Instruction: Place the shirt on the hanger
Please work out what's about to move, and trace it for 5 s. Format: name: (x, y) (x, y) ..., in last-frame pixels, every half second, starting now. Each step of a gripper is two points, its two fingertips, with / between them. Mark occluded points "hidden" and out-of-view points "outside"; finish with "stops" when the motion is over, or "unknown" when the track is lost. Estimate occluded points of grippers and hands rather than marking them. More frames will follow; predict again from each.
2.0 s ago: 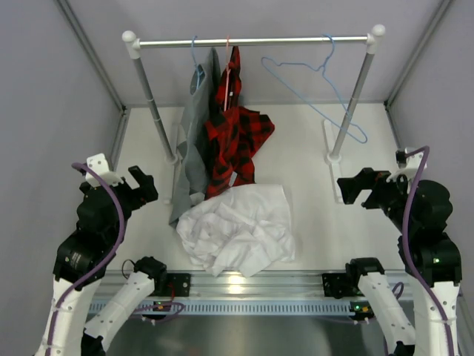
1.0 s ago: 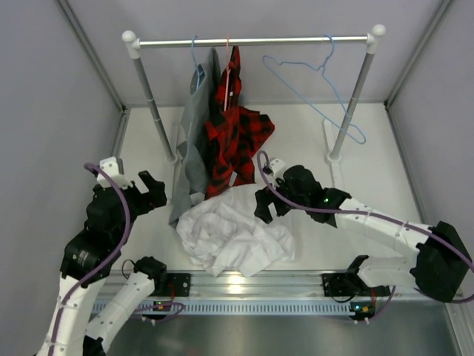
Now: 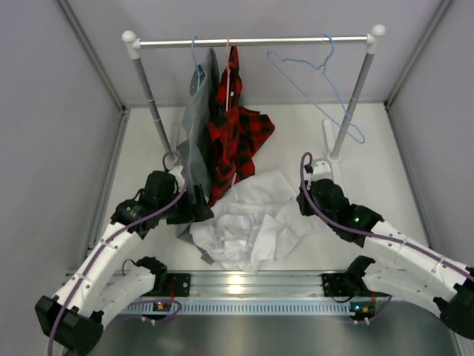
white shirt: (253, 222) (252, 223) (252, 223) (252, 223) (251, 223) (251, 221) (254, 223) (256, 225) (257, 224) (260, 230) (261, 233)
robot's left gripper: (190, 218)/(213, 215) (200, 219)/(221, 219) (185, 203)/(207, 203) (168, 198)/(191, 197) (167, 198)/(191, 197) (206, 197)/(225, 202) (224, 218)/(243, 225) (224, 211)/(242, 217) (238, 215)/(238, 215) (228, 185)/(228, 186) (229, 192)/(229, 192)
robot's right gripper: (297, 198)/(300, 197) (273, 208)/(294, 197) (245, 214)/(262, 199) (260, 224)/(274, 216) (268, 215)/(269, 214) (287, 204)/(288, 204) (288, 220)/(288, 220) (291, 230)/(291, 230) (292, 224)/(292, 223) (284, 218)/(296, 200) (261, 224)/(273, 205)

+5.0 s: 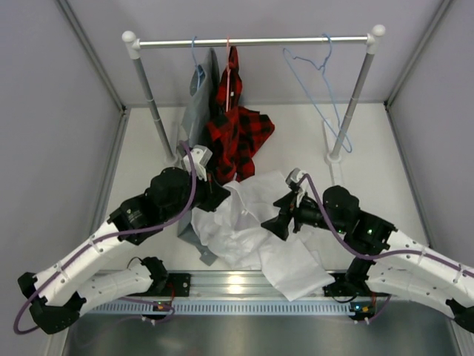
white shirt: (261, 233) (261, 232) (277, 225) (275, 230) stops
robot's left gripper: (229, 192)/(229, 192) (230, 187)/(230, 187) (257, 187)/(257, 187) (262, 202)/(262, 202) (257, 198)/(262, 202) (260, 206)/(266, 214) (259, 202)/(259, 202) (246, 201)/(246, 201) (246, 208)/(246, 208) (248, 211)/(248, 211) (248, 211)/(248, 211)
robot's right gripper: (261, 224)/(273, 205) (261, 203)/(262, 203) (306, 187)/(307, 187) (283, 218)/(298, 203) (271, 197)/(272, 196) (277, 192)/(277, 192) (278, 194)/(280, 192) (309, 145)/(342, 134) (319, 123)/(344, 114) (321, 123)/(322, 122) (322, 116)/(323, 115)

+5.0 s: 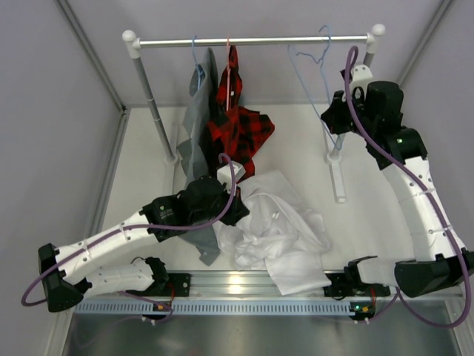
white shirt: (276, 233) (276, 233) (276, 233) (274, 232) (273, 231) (273, 231) (274, 231) (280, 231) (281, 226) (276, 216) (278, 210)
blue wire hanger: (317, 83) (322, 77) (330, 101) (326, 175) (322, 204) (325, 211) (312, 211) (301, 202) (308, 199) (311, 194) (313, 194)
robot's left gripper: (248, 211)/(248, 211) (247, 210)/(247, 210) (248, 206)/(248, 206) (255, 189)/(255, 189) (257, 181)/(257, 181) (257, 182)/(257, 182) (273, 192)/(273, 192) (284, 207)/(284, 207) (290, 188)/(290, 188) (307, 211)/(307, 211) (273, 158)/(288, 194)
robot's right gripper: (322, 115)/(323, 115) (326, 106)/(327, 106) (336, 130)/(337, 130) (343, 220)/(343, 220) (335, 241)/(335, 240) (341, 243)/(341, 242) (323, 237)/(324, 236) (312, 222)/(312, 222) (315, 225)/(315, 224) (314, 215)/(314, 214) (319, 213)/(320, 213)

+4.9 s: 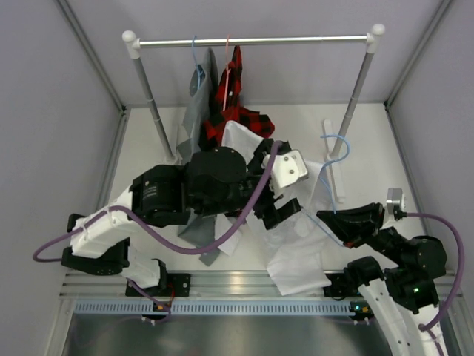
white shirt: (280, 208) (273, 218) (267, 226) (267, 229) (268, 226) (270, 220) (270, 217) (270, 217) (267, 216) (268, 215) (272, 213)
blue wire hanger: (314, 191) (308, 203) (302, 214) (297, 215) (293, 191) (287, 162) (286, 153) (286, 153) (269, 162) (267, 168) (275, 168)
robot's left gripper: (286, 170)/(301, 206) (272, 136)/(281, 180) (284, 177)/(279, 208) (281, 210)/(281, 211) (276, 197)/(276, 198) (266, 164)/(267, 164) (270, 161)/(270, 161) (270, 163)/(271, 163) (252, 170)/(253, 170) (246, 184)/(246, 185) (255, 180)/(256, 180)
robot's right gripper: (318, 211)/(319, 211) (316, 221)/(317, 220) (314, 232)/(314, 231) (312, 232)/(312, 231) (316, 223)/(331, 196) (309, 211)/(319, 212) (301, 194)/(305, 198) (301, 188)/(301, 188) (309, 170)/(309, 170) (319, 152)/(320, 153) (318, 154)/(318, 154)

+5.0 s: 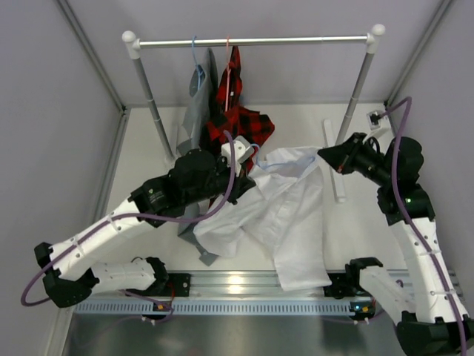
white shirt: (272, 213) (284, 207) (290, 209) (292, 222) (292, 228) (289, 227) (288, 222) (288, 224) (289, 225) (294, 220) (298, 223)
blue wire hanger: (274, 169) (288, 156) (299, 160) (310, 190) (317, 208) (322, 208) (330, 211) (331, 215) (332, 216) (341, 207) (344, 211)
robot's left gripper: (254, 181)/(254, 182) (280, 166)/(281, 166) (283, 163)/(283, 163) (294, 195)/(294, 196) (298, 212)/(298, 213) (287, 178)/(293, 198) (227, 169)/(246, 182) (223, 179)/(223, 179) (219, 182)/(219, 182) (201, 182)/(224, 180) (260, 149)/(269, 177)
robot's right gripper: (319, 151)/(319, 151) (298, 188)/(299, 187) (309, 196)/(322, 192) (310, 203)/(322, 184) (297, 178)/(297, 177) (311, 174)/(312, 173) (329, 174)/(329, 173) (340, 180)/(341, 179) (351, 186)/(352, 186) (361, 177)/(362, 177) (352, 185)/(353, 184)

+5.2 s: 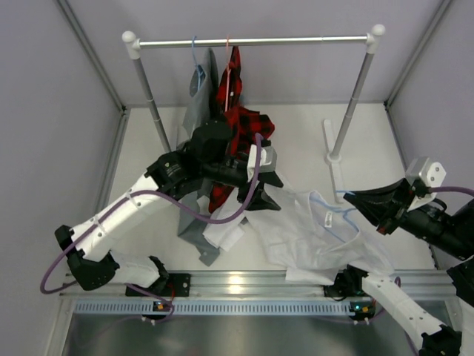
white shirt: (298, 229) (296, 231) (296, 233) (295, 233) (292, 233) (301, 221) (315, 191) (304, 163) (299, 157) (299, 161) (299, 161)
blue wire hanger: (339, 218) (327, 223) (323, 221) (318, 222) (314, 224) (329, 202) (358, 149) (326, 82) (317, 74) (320, 80) (320, 81)
robot's left gripper: (283, 185)/(281, 207) (293, 200)/(287, 220) (295, 215)/(295, 215) (288, 216)/(288, 216) (282, 219)/(282, 220) (287, 207)/(286, 208) (217, 115)/(245, 135) (137, 139)/(174, 138) (103, 141)/(134, 127) (118, 170)/(147, 158) (120, 182)/(149, 171)
robot's right gripper: (344, 193)/(345, 192) (328, 203)/(328, 202) (324, 195)/(324, 194) (329, 219)/(347, 189) (336, 249)/(346, 216) (330, 223)/(330, 221) (369, 165)/(370, 164) (327, 100)/(328, 99) (316, 88)/(318, 88) (301, 99)/(331, 99) (355, 152)/(392, 154)

